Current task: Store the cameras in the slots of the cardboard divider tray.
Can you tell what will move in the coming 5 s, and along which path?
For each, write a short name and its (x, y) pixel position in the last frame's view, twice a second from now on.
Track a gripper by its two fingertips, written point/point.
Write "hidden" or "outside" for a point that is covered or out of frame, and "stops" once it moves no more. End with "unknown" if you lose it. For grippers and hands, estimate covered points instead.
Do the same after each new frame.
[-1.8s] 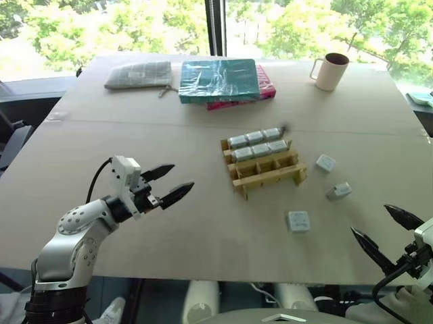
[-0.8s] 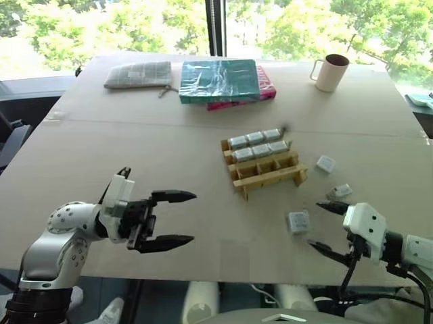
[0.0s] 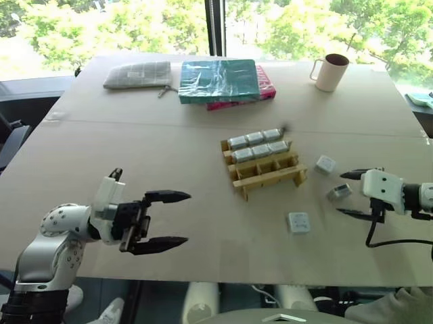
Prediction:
small silver camera: (298, 222) (298, 222) (298, 222) (271, 183) (263, 165) (261, 161) (258, 159) (257, 153) (253, 158) (253, 164) (251, 165)
small silver camera: (325, 164) (325, 164) (325, 164) hidden hidden hidden hidden hidden (334, 166) stops
cardboard divider tray: (263, 163) (263, 163) (263, 163) (271, 163) stops
left gripper: (191, 196)/(189, 239) (188, 196)/(186, 238) (187, 200)/(183, 244) (243, 148)/(247, 173) (249, 137)/(258, 149) (242, 146)/(254, 155) (248, 150)/(260, 156) (251, 147)/(259, 154) (249, 150)/(255, 159) (250, 157)/(254, 166) (250, 158)/(253, 168)
right gripper: (340, 176)/(336, 209) (302, 195)/(302, 236) (295, 208)/(296, 237) (270, 169)/(269, 196) (264, 151)/(260, 177) (262, 148)/(258, 174) (258, 146)/(255, 172) (280, 146)/(268, 178) (319, 168)/(296, 201) (341, 181)/(312, 212) (345, 182)/(313, 212)

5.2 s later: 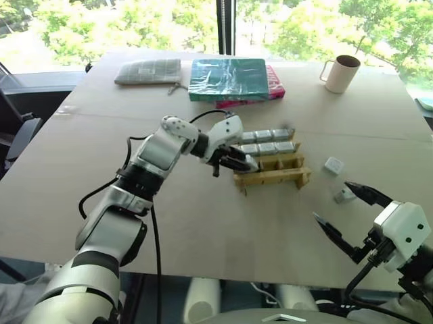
small silver camera: (347, 196) (349, 196) (350, 196) (348, 193) (333, 185) (313, 178) (339, 214) (333, 209) (334, 209) (331, 204) (324, 189)
left gripper: (248, 159)/(251, 168) (228, 163)/(231, 183) (215, 175)/(215, 205) (218, 184)/(220, 216) (220, 186)/(223, 219) (221, 187)/(226, 219) (228, 200)/(234, 237) (242, 212)/(251, 260) (242, 208)/(251, 256) (241, 195)/(254, 237) (242, 176)/(260, 206)
right gripper: (344, 183)/(313, 213) (347, 179)/(329, 212) (352, 180)/(350, 215) (333, 185)/(334, 197) (319, 177)/(322, 191) (301, 168)/(303, 183) (324, 206)/(324, 221) (326, 201)/(324, 225) (329, 194)/(328, 225) (327, 188)/(328, 219) (323, 179)/(319, 201)

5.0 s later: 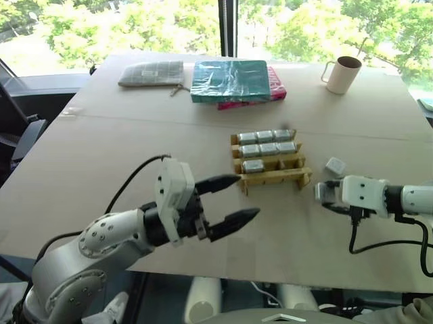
small silver camera: (326, 193) (301, 157) (281, 155) (272, 148) (275, 148) (277, 148) (275, 145) (264, 139) (269, 152) (266, 159) (269, 163)
left gripper: (242, 177)/(260, 209) (243, 167)/(257, 174) (244, 157)/(253, 167) (261, 143)/(272, 151) (276, 139)/(286, 144) (277, 141)/(287, 147) (269, 140)/(277, 146) (257, 132)/(263, 141) (266, 144)/(269, 154) (266, 150)/(266, 161) (265, 150)/(264, 166)
right gripper: (324, 183)/(321, 205) (303, 145)/(295, 169) (283, 143)/(276, 166) (271, 135)/(266, 159) (270, 133)/(265, 158) (274, 134)/(269, 159) (287, 135)/(277, 161) (315, 140)/(293, 173) (337, 160)/(311, 192) (340, 166)/(311, 196) (338, 170)/(309, 201)

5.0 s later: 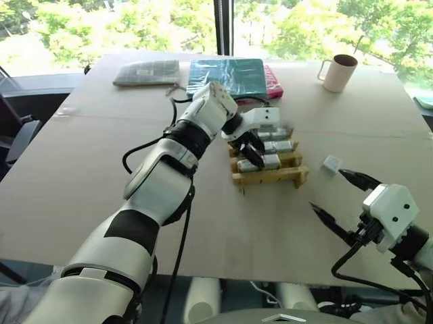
small silver camera: (332, 165) (332, 165) (333, 165) (325, 159) (307, 144) (293, 135) (288, 130) (289, 146) (289, 153) (291, 157) (290, 161)
left gripper: (265, 150)/(264, 167) (242, 147)/(245, 173) (210, 158)/(217, 187) (214, 156)/(224, 184) (252, 144)/(266, 160) (282, 132)/(296, 138) (282, 127)/(292, 132) (286, 139)/(293, 149) (288, 146)/(292, 157) (291, 149)/(294, 162) (290, 151)/(292, 165)
right gripper: (338, 170)/(309, 202) (338, 164)/(313, 190) (339, 156)/(319, 176) (330, 147)/(315, 166) (309, 131)/(298, 155) (296, 121)/(286, 150) (315, 125)/(293, 158) (358, 148)/(333, 183) (368, 163)/(340, 197) (370, 166)/(340, 199) (371, 165)/(340, 198)

